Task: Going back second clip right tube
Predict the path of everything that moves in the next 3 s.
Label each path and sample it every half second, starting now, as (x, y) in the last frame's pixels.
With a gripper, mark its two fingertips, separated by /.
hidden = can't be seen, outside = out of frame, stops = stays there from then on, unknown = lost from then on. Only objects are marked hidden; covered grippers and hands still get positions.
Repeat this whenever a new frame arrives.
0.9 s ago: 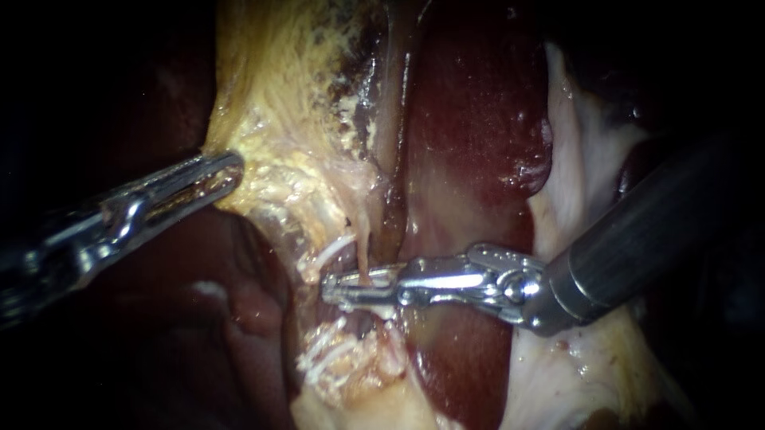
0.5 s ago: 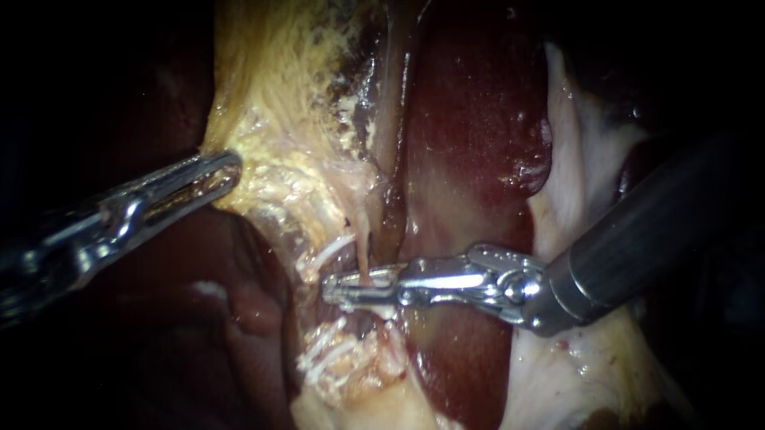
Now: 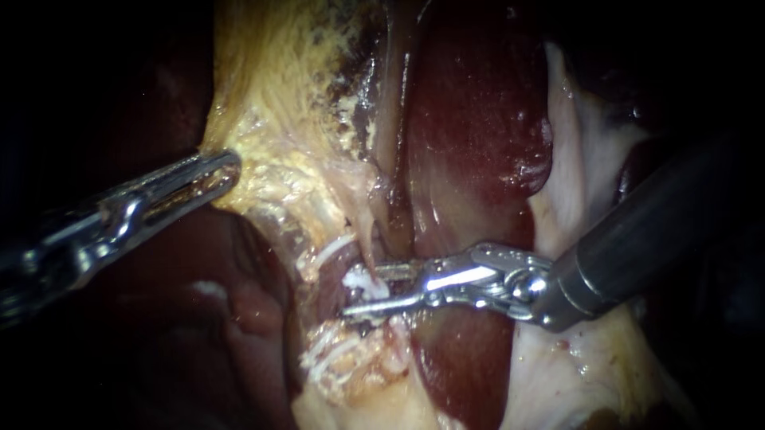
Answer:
white surgical clip: (366, 283) (367, 294) (367, 289) (367, 290) (372, 293) (381, 295) (390, 298)
yellowish gallbladder: (299, 112) (299, 113) (298, 113) (297, 112) (309, 112) (329, 114) (349, 116)
left gripper: (233, 156)/(235, 172) (233, 158)/(235, 173) (232, 157)/(235, 172) (231, 156)/(234, 171) (252, 157)/(255, 173) (288, 160)/(291, 176) (324, 164)/(327, 179)
right gripper: (351, 269)/(343, 314) (355, 279)/(344, 327) (372, 262)/(364, 312) (410, 231)/(408, 291) (436, 214)/(438, 281) (445, 210)/(447, 281) (454, 206)/(457, 280)

